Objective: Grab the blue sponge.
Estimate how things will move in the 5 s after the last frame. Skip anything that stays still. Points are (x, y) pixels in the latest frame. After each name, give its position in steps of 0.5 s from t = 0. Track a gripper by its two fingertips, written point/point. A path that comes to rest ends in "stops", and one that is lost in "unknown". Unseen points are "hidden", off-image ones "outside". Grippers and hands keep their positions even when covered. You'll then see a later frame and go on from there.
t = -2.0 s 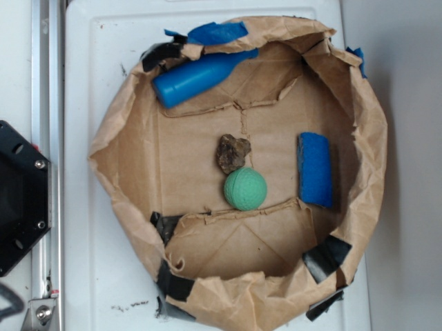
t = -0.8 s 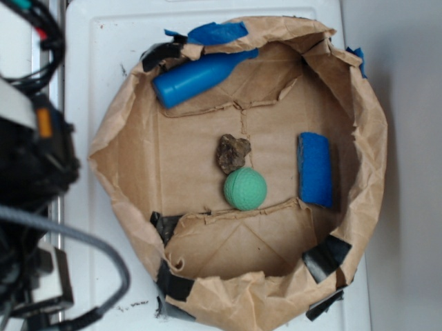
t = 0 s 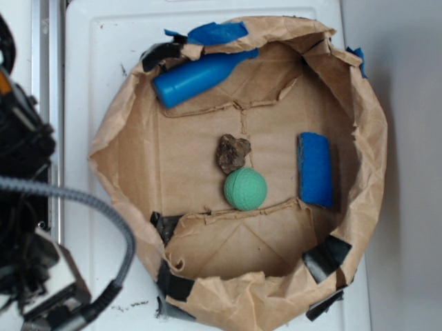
robot's right gripper: (24, 203)/(66, 292) (69, 203)/(140, 263) (200, 171)/(273, 215) (239, 148)/(303, 184) (255, 144)/(320, 180) (281, 144)/(342, 184) (251, 150)/(301, 194) (272, 154)/(322, 201) (272, 155)/(321, 201) (276, 152)/(323, 198) (266, 154)/(304, 205)

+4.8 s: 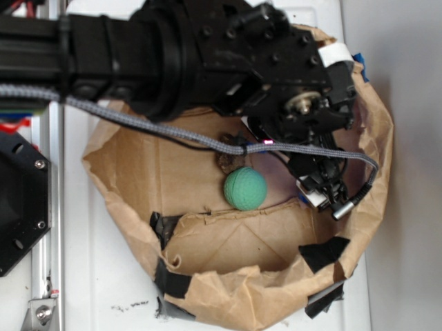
robot's right gripper: (275, 152)/(317, 201) (255, 158)/(290, 210) (274, 153)/(314, 200) (283, 168)/(327, 213) (285, 179)/(334, 218) (294, 180)/(347, 216) (295, 172)/(352, 201) (294, 170)/(353, 195) (293, 171)/(349, 197) (297, 174)/(350, 201) (307, 180)/(346, 203)

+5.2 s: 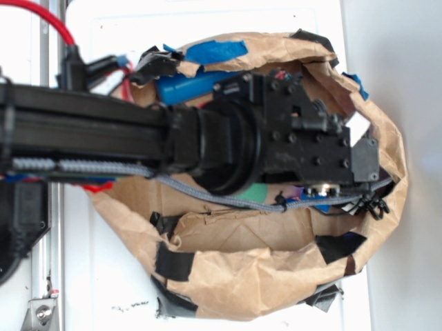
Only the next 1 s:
blue sponge: (316, 174) (293, 179) (265, 177)
robot's right gripper: (306, 180)/(344, 204) (275, 184)/(308, 216) (249, 174)/(277, 218)

